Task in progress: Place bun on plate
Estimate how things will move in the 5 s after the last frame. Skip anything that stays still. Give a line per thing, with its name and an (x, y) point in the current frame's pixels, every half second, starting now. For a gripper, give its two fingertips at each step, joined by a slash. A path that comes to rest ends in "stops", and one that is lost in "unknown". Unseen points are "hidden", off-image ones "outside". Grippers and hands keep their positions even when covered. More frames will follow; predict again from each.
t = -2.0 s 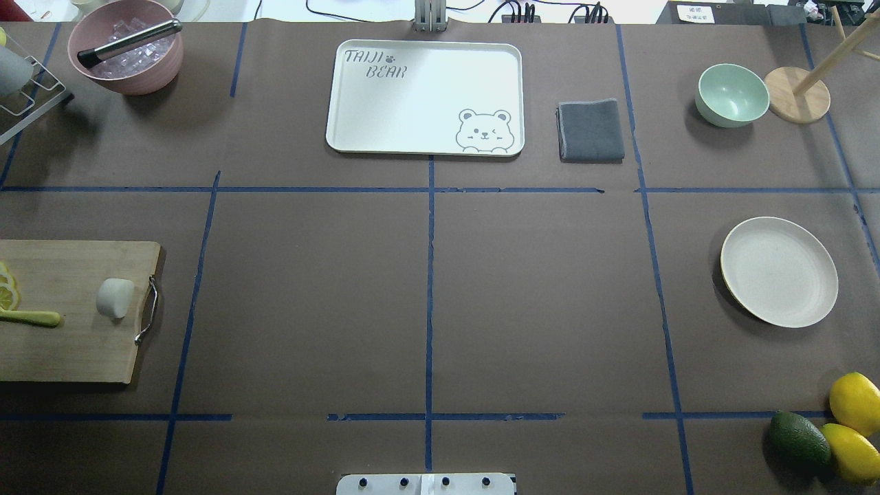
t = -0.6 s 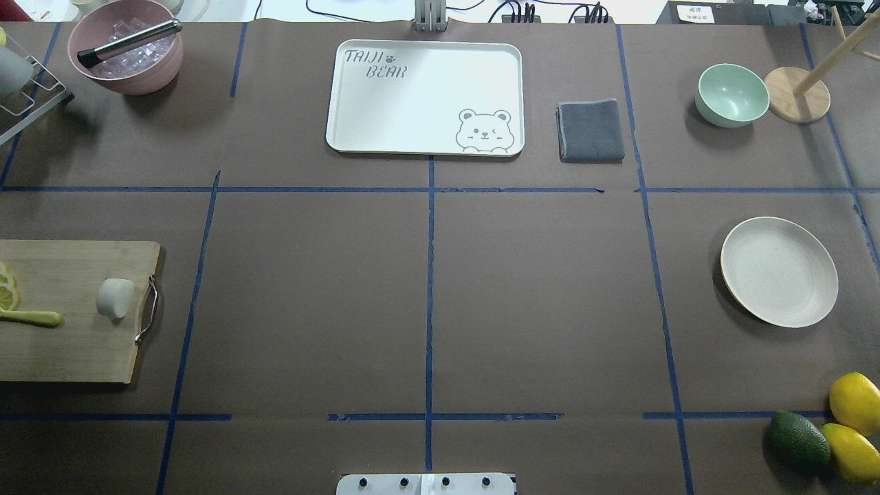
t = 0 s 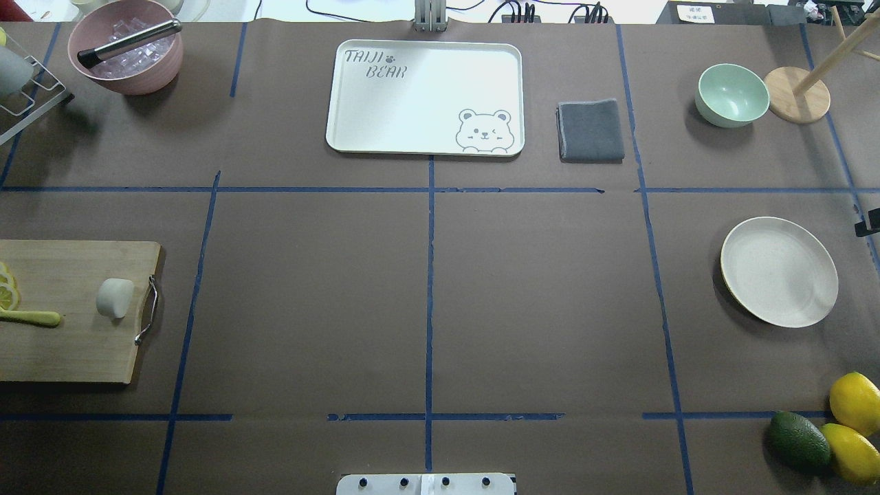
round white plate: (780, 271) (780, 271) (780, 271) (780, 271) (780, 272) (781, 270) (775, 246) (702, 190) (551, 182) (438, 236) (430, 250)
robot's right gripper: (861, 230)/outside (826, 254)/(875, 255) (813, 269)/(861, 269) (814, 274)/(858, 275) (816, 278)/(846, 278) (825, 275)/(830, 275) (837, 244)/(839, 244) (763, 187)/(765, 187) (594, 194)/(596, 195) (492, 249)/(495, 250) (482, 265)/(485, 266)

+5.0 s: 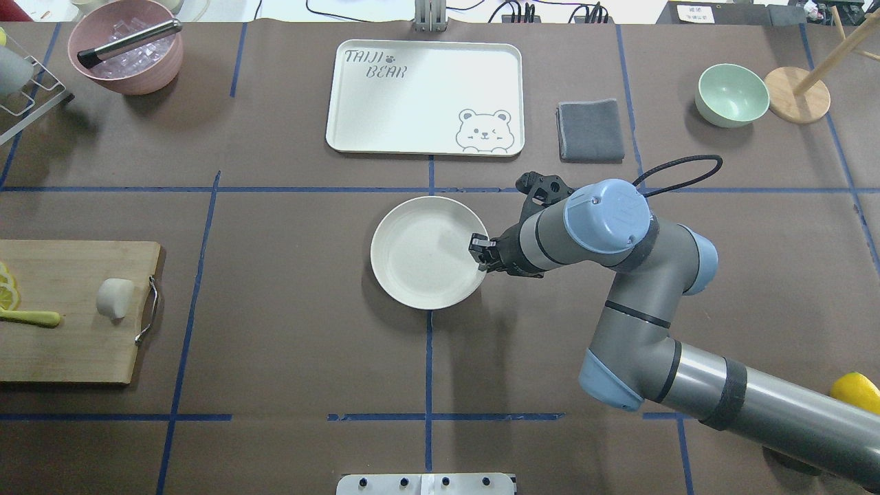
robot's left gripper: outside outside outside outside (4, 222)/(61, 223) (66, 270)/(120, 269) (83, 294)/(137, 292) (87, 295)/(136, 294) (100, 296)/(130, 295) (102, 297)/(126, 296) (104, 298)/(115, 298)
robot's right gripper: (482, 266)/(485, 266) (476, 267)/(491, 273) (473, 234)/(519, 253) (526, 190)/(578, 206) (604, 162)/(660, 165) (681, 145)/(737, 144) (733, 144)/(788, 140) (770, 146)/(826, 140) (791, 148)/(847, 142) (815, 153)/(872, 145) (840, 158)/outside

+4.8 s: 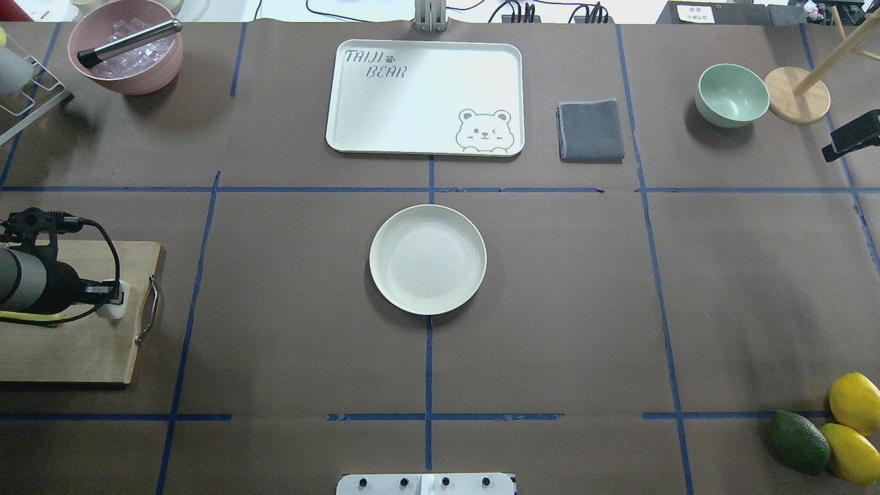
small white bun: (113, 300) (112, 295) (184, 259) (290, 253) (388, 259) (425, 263) stops
robot's left gripper: (103, 298)/(121, 297) (106, 296)/(118, 295) (164, 258)/(177, 257) (284, 248)/(297, 246) (386, 260)/(398, 257) (420, 263)/(432, 261) (422, 263)/(434, 261) (418, 263)/(438, 260) (403, 263)/(453, 255) (351, 236)/(407, 231) (202, 195)/(264, 198)
robot's right gripper: (828, 156)/outside (862, 165)/outside outside outside outside stops

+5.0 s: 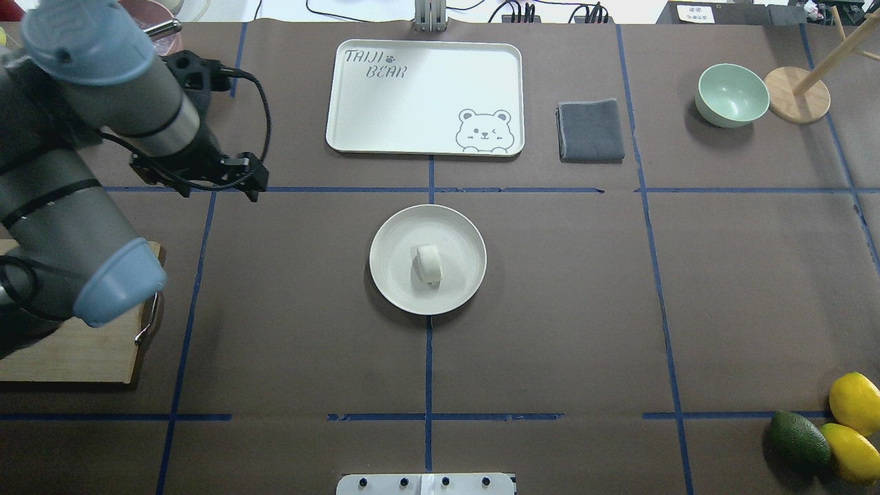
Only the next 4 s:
robot's left gripper: (190, 191)/(252, 195) (39, 148)/(103, 161) outside outside outside outside outside outside outside

